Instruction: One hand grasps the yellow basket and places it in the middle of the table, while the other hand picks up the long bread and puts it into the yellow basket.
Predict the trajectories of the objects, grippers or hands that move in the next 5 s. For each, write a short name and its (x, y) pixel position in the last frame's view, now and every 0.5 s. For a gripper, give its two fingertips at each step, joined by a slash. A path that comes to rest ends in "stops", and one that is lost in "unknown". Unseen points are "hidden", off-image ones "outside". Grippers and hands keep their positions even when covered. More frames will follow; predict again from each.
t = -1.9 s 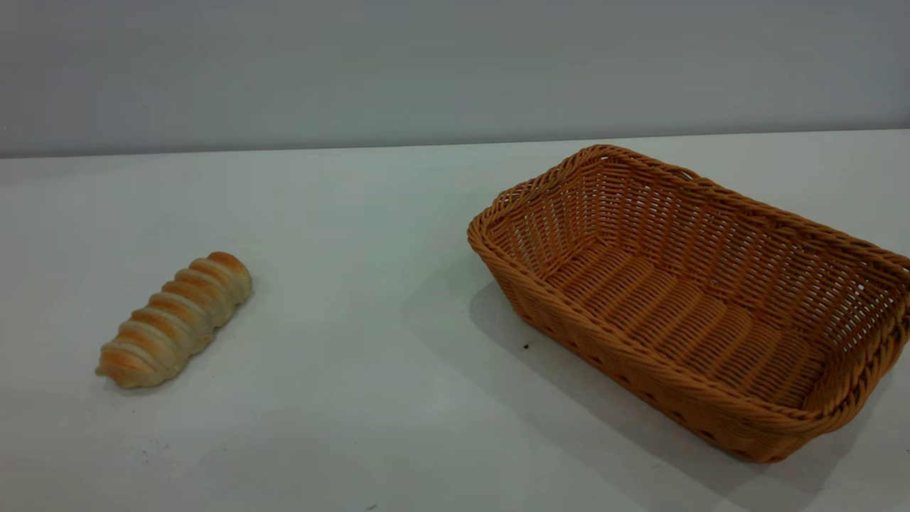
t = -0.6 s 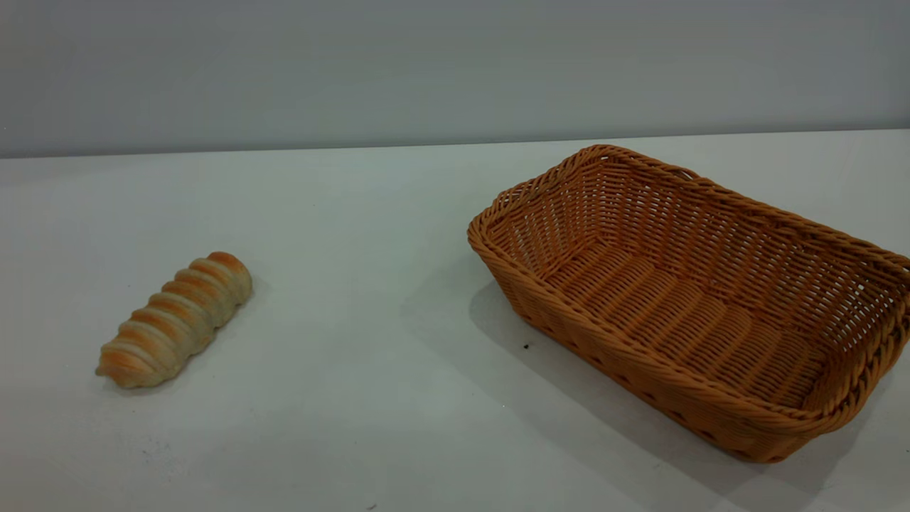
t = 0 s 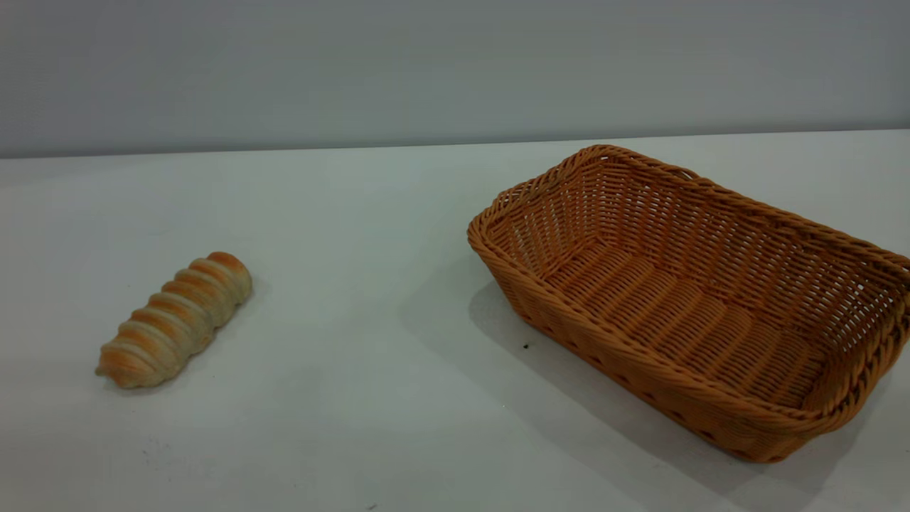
orange-yellow wicker basket: (694, 303) (694, 303) (694, 303) (694, 303) (694, 303) (692, 304) (635, 315) (524, 316) (460, 322) (452, 327) (452, 327)
robot's left gripper: outside outside outside outside outside outside outside outside outside outside outside/(10, 238)
robot's right gripper: outside outside outside (906, 261)/outside (857, 328)/outside (836, 379)/(888, 394) (830, 327)/(837, 328) (676, 257)/(681, 258) (601, 295)/(635, 300) (613, 266)/(681, 249) (666, 191)/(719, 170)

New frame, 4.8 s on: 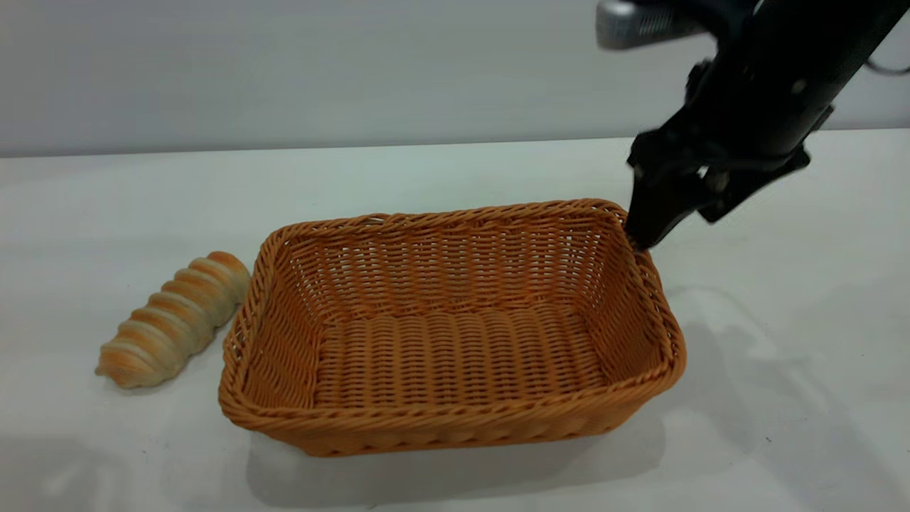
long striped bread: (175, 320) (175, 320) (175, 320) (175, 320) (194, 304) (275, 236) (355, 169) (419, 238) (455, 296) stops
robot's left gripper: outside outside/(62, 217) (77, 248)/(136, 252) (142, 311)/(194, 316) (162, 324)/(171, 326) (108, 208)/(115, 209) (323, 146)/(330, 147) (421, 261)/(440, 266) (360, 197)/(421, 227) outside/(248, 0) outside
robot's right gripper: (642, 233)/(699, 212) (694, 121)/(750, 99) outside outside outside outside outside outside outside outside outside

